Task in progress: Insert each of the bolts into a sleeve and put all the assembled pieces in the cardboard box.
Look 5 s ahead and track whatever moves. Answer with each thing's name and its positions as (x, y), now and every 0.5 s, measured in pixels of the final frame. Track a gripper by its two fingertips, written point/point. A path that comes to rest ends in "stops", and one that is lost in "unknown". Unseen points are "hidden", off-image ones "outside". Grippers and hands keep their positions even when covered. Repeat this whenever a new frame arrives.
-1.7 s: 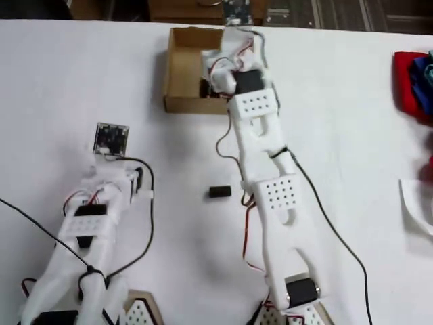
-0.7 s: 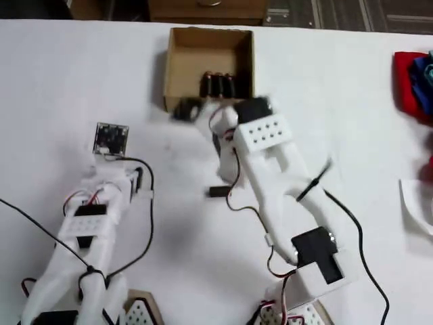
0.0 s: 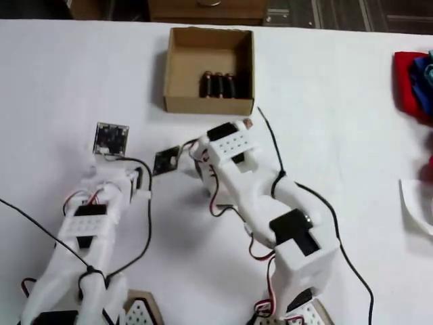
left gripper: (124, 191)/(116, 190) (124, 191)/(116, 190) (124, 191)/(116, 190) (124, 191)/(116, 190) (130, 181)/(120, 180) (179, 161)/(166, 159) (228, 140)/(211, 138) (249, 132)/(230, 130) (251, 132)/(232, 129) (250, 132)/(234, 129) (247, 132)/(240, 131)
right gripper: (216, 198)/(220, 183) (216, 198)/(219, 183) (216, 197)/(219, 186) (216, 196)/(219, 186) (273, 142)/(283, 137) (292, 156)/(302, 154) (310, 169)/(321, 171) (318, 175)/(328, 179) stops

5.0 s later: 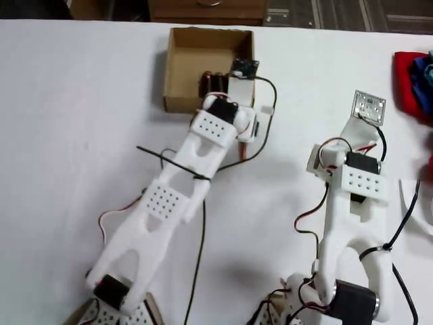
black sleeve: hidden hidden hidden hidden hidden (308, 164) (277, 157) (246, 150) (236, 148) stops
copper bolt: (244, 140) (228, 147) (212, 153) (203, 156) (205, 143) (206, 107) (210, 106) (214, 105) (223, 113) (228, 120) (229, 121)
left gripper: (247, 132)/(240, 131) (234, 137)/(227, 135) (220, 143)/(214, 140) (213, 145)/(206, 142) (213, 133)/(206, 129) (214, 95)/(206, 91) (216, 93)/(205, 90) (217, 92)/(204, 89) (225, 99)/(211, 96) (229, 105)/(215, 101) (229, 106)/(215, 102)
right gripper: (317, 177)/(327, 180) (317, 177)/(327, 180) (317, 177)/(327, 180) (317, 177)/(327, 180) (315, 176)/(325, 178) (301, 164)/(314, 165) (269, 157)/(283, 155) (237, 150)/(253, 145) (227, 148)/(244, 141) stops

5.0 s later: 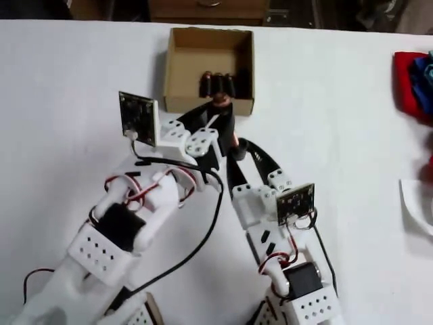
black sleeve: (239, 149) hidden hidden hidden (239, 147) (248, 144) (259, 140) (254, 133) hidden hidden hidden
copper bolt: (229, 121) (233, 122) (237, 123) (242, 125) (240, 140) (248, 140) (260, 136) (244, 106) (218, 48) (202, 57) (192, 78)
left gripper: (229, 106)/(215, 102) (236, 108)/(221, 104) (242, 111)/(228, 107) (248, 113)/(234, 109) (246, 137)/(234, 132) (200, 144)/(187, 138) (143, 146)/(128, 140) (121, 182)/(107, 178) (117, 200)/(105, 197) (116, 203)/(106, 201) (117, 203)/(107, 201)
right gripper: (230, 148)/(246, 142) (230, 149)/(247, 143) (231, 150)/(247, 144) (231, 151)/(248, 145) (231, 152)/(248, 145) (240, 144)/(258, 140) (251, 134)/(270, 132) (234, 104)/(251, 100) (212, 48)/(225, 46) (197, 59)/(209, 57) (187, 82)/(198, 79)

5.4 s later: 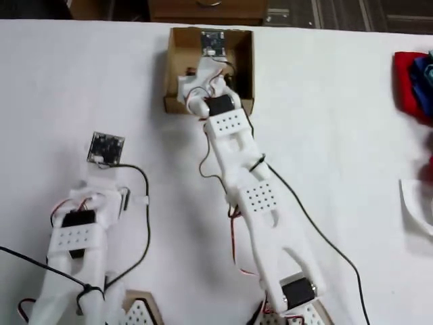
left gripper: (117, 203)/(107, 201) (117, 203)/(107, 201) (117, 203)/(107, 201) (110, 202)/(99, 200) (114, 221)/(104, 219) (119, 237)/(109, 235) (122, 239)/(112, 237) (120, 238)/(111, 237) stops
right gripper: (187, 85)/(198, 82) (189, 85)/(205, 81) (219, 74)/(235, 73) (283, 49)/(299, 46) (296, 149)/(309, 148) (305, 228)/(317, 229) (298, 229)/(308, 228) (286, 232)/(296, 230) stops

